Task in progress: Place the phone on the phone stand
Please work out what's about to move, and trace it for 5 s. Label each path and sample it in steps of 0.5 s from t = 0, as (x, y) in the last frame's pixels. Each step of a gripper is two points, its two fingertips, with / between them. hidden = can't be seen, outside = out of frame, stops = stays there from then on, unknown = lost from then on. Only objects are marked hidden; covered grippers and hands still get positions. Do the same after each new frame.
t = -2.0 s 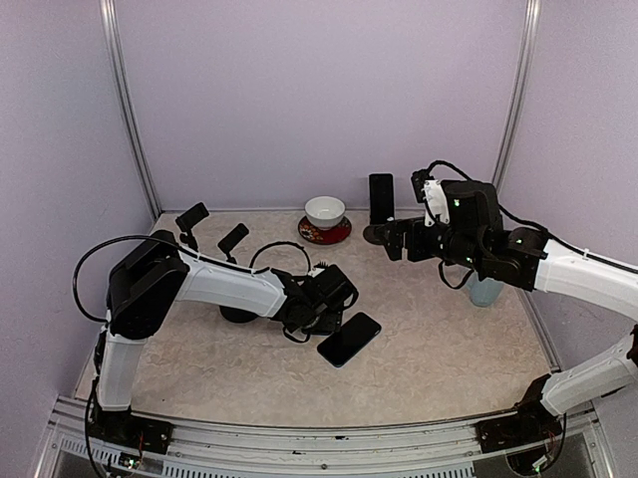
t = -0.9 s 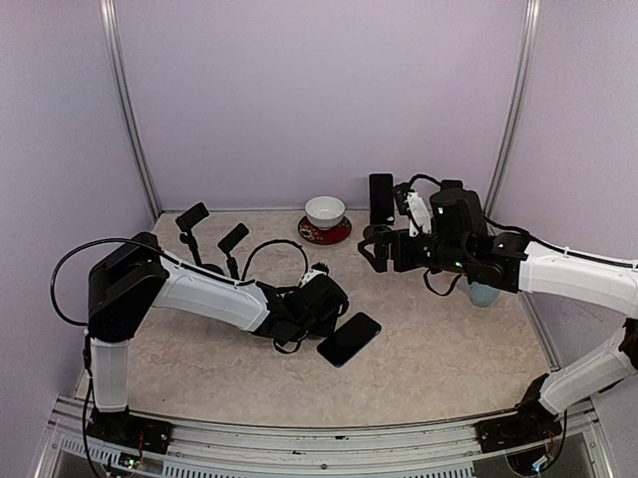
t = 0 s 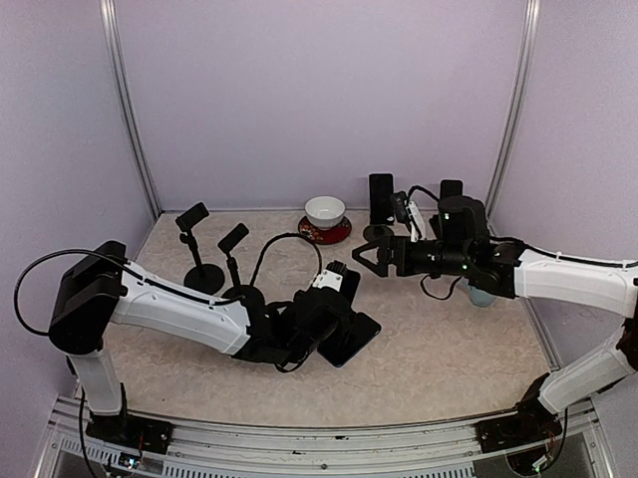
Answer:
black phone with blue edge: (341, 300) (351, 294) stops
robot's left gripper: (318, 300)/(349, 312) (327, 294)/(359, 309) (333, 293)/(366, 309) (333, 293)/(366, 309) (332, 293)/(366, 309) (331, 293)/(364, 309) (329, 292)/(363, 307) (325, 287)/(371, 308) (323, 286)/(369, 305) (325, 288)/(370, 309) (333, 291)/(367, 306)
robot's right gripper: (354, 253)/(379, 253) (349, 258)/(371, 260) (343, 259)/(359, 262) (341, 261)/(353, 265) (340, 262)/(351, 267) (338, 261)/(348, 267) (342, 260)/(344, 262) stops

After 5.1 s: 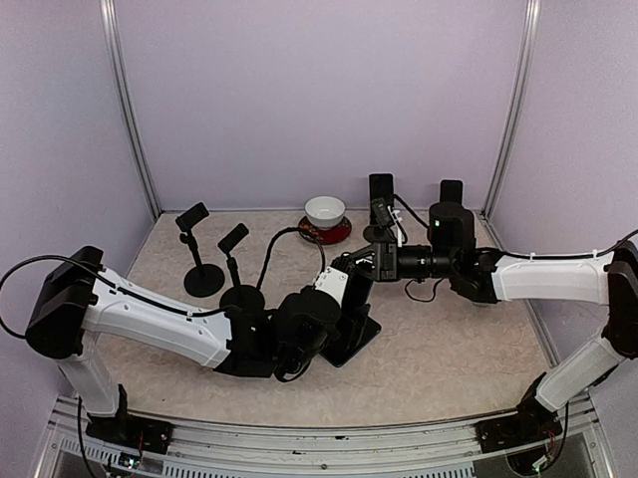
black phone with blue edge: (354, 298) (355, 298) (354, 298) (352, 299) (353, 300) (359, 301) (368, 300) (366, 298) (364, 297) (360, 297) (356, 298)
robot's left gripper: (333, 292)/(367, 307) (332, 295)/(366, 311) (333, 295)/(366, 312) (331, 294)/(368, 312) (307, 280)/(354, 300) (289, 282)/(331, 302) (320, 303)/(341, 326) (340, 316)/(348, 330) (346, 324)/(347, 326) stops
robot's right gripper: (340, 263)/(344, 264) (338, 262)/(344, 264) (335, 259)/(339, 261) (337, 260)/(338, 261) (343, 261)/(345, 261) (348, 261)/(349, 261) (354, 262)/(354, 261) (353, 263)/(351, 261) (353, 260)/(351, 257) (353, 267)/(346, 257) (348, 269)/(341, 258)

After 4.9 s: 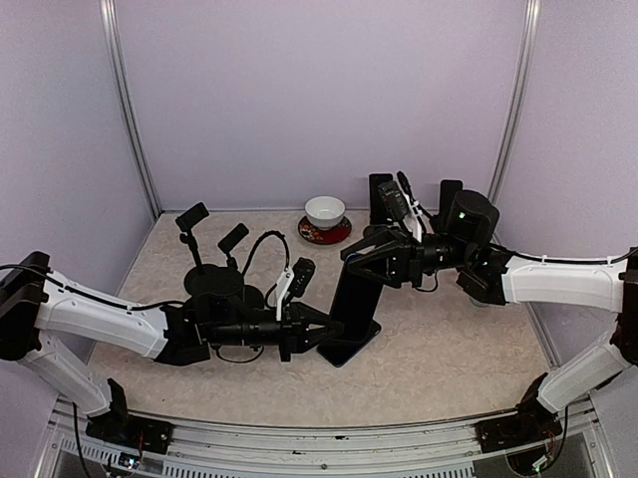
black phone with blue edge: (356, 298) (354, 298) (357, 298) (357, 298) (358, 300) (360, 301) (357, 306) (359, 301) (364, 298) (366, 296) (368, 294)
robot's left gripper: (341, 326)/(342, 327) (341, 325)/(342, 327) (342, 327)/(343, 328) (342, 327)/(343, 329) (344, 326)/(345, 328) (344, 324)/(347, 329) (327, 295)/(343, 316) (290, 263)/(315, 287) (214, 231)/(249, 236) (192, 250)/(229, 241) (188, 256)/(220, 236)
robot's right gripper: (348, 269)/(341, 258) (348, 269)/(339, 257) (359, 273)/(346, 257) (354, 284)/(341, 267) (349, 279)/(344, 271) (346, 274)/(344, 272) (340, 281)/(338, 279) (341, 273)/(342, 271) (349, 269)/(350, 267) (352, 262)/(353, 261) (353, 263)/(354, 262)

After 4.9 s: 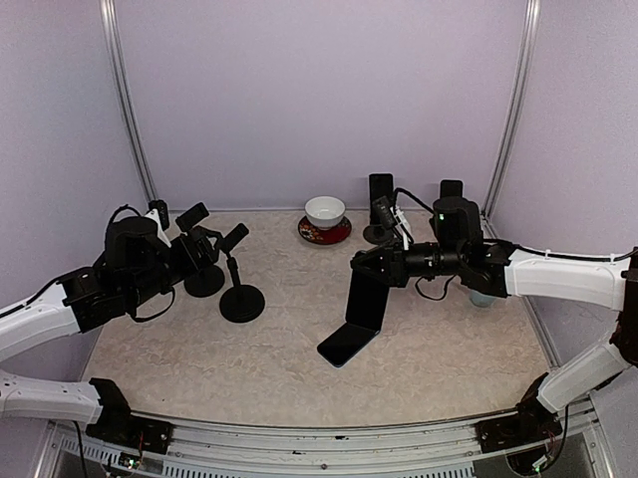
black phone with blue edge: (368, 294) (369, 294) (369, 294) (368, 295) (367, 296) (367, 296) (366, 296) (360, 298) (341, 297) (318, 295) (297, 293)
black round-base phone stand: (239, 280) (239, 280) (239, 280) (239, 280) (239, 280) (239, 280) (253, 281) (275, 289) (287, 298) (294, 307) (301, 316)
robot's left gripper: (188, 255)/(220, 236) (199, 258)/(227, 238) (207, 255)/(228, 238) (213, 251)/(229, 238) (218, 249)/(229, 240) (222, 246)/(227, 241) (237, 248)/(243, 246) (257, 258)/(261, 258) (263, 264)/(266, 266) (273, 278)/(274, 281) (276, 284)/(277, 287)
robot's right gripper: (353, 263)/(354, 262) (353, 263)/(355, 262) (354, 263)/(355, 262) (352, 266)/(354, 265) (351, 266)/(353, 265) (351, 266)/(353, 264) (351, 267)/(352, 265) (344, 273)/(345, 271) (320, 272)/(319, 269) (288, 270)/(285, 267) (278, 272)/(274, 269)

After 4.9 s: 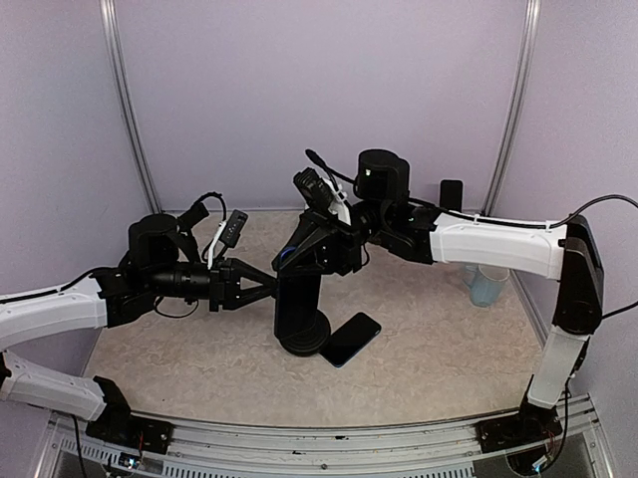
black round-base phone stand: (301, 316) (302, 314) (302, 313) (298, 312) (295, 310) stops
robot's left gripper: (276, 283)/(277, 287) (278, 284)/(279, 288) (277, 282)/(277, 287) (275, 282)/(276, 286) (274, 281)/(275, 286) (273, 279)/(275, 284) (272, 281)/(274, 285) (269, 279)/(271, 284) (269, 277)/(270, 281) (269, 275)/(270, 279) (268, 270)/(270, 277)

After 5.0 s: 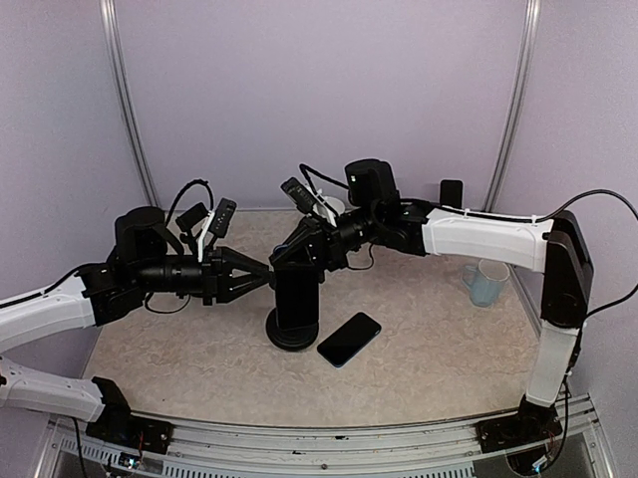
black phone with blue edge: (296, 288) (298, 294) (292, 284) (282, 281) (277, 280) (280, 276) (283, 272) stops
black round-base phone stand: (293, 308) (303, 320) (297, 310) (291, 308) (288, 307) (287, 304) stops
robot's left gripper: (268, 270)/(270, 277) (265, 259)/(267, 272) (256, 245)/(261, 267) (242, 232)/(250, 253) (241, 233)/(250, 252) (242, 233)/(252, 251) (241, 233)/(252, 250) (239, 233)/(250, 248) (241, 235)/(254, 249) (247, 233)/(263, 244) (246, 227)/(262, 238)
robot's right gripper: (275, 264)/(273, 262) (274, 272)/(273, 271) (269, 259)/(268, 258) (258, 253)/(258, 252) (256, 255)/(256, 253) (254, 250)/(254, 245) (257, 250)/(258, 239) (267, 229)/(275, 217) (266, 192)/(277, 188) (275, 138)/(283, 140) (267, 135)/(274, 138)

